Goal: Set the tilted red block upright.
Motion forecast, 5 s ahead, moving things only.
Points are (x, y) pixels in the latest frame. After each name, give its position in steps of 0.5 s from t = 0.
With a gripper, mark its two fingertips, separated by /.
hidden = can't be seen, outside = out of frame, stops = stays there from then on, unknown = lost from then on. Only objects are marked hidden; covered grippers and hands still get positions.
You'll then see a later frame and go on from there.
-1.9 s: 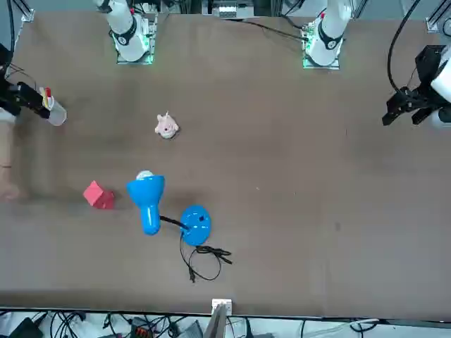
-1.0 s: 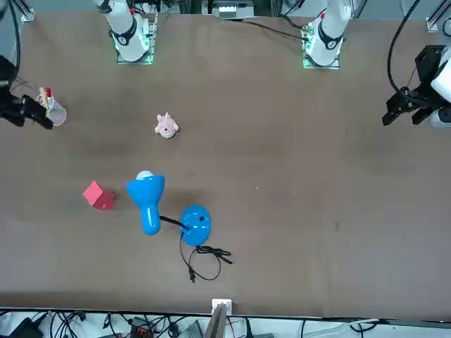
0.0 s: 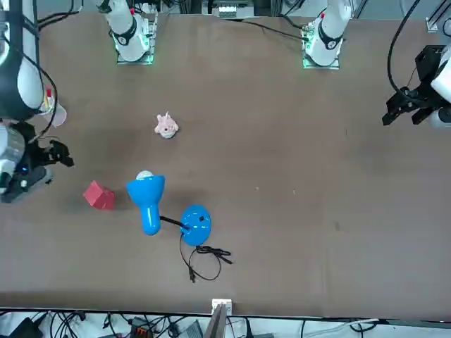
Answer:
left gripper: (73, 165)/(49, 180) (83, 174)/(63, 191) (93, 183)/(76, 202) (101, 187)/(84, 208) (103, 187)/(86, 207) (102, 187)/(87, 207) (103, 186)/(87, 207) (104, 186)/(89, 206) (103, 187)/(89, 206) (96, 190)/(82, 205) (96, 190)/(84, 198)

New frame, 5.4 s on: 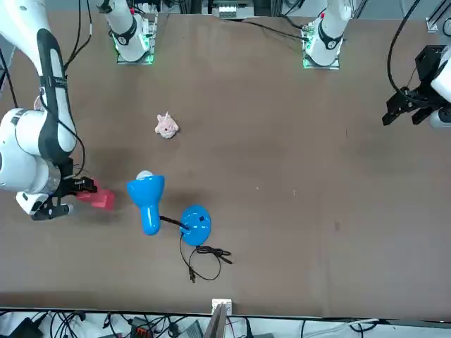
left gripper: (97, 190)/(86, 194) (99, 194)/(89, 194) (103, 198)/(93, 193) stops

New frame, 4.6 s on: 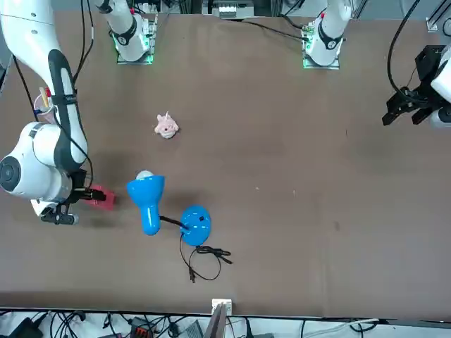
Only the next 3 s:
left gripper: (106, 199)/(96, 193) (104, 201)/(94, 193) (97, 200)/(90, 192) (79, 194)/(55, 194) (62, 160)/(34, 160) (50, 129)/(20, 128) (47, 115)/(17, 114)

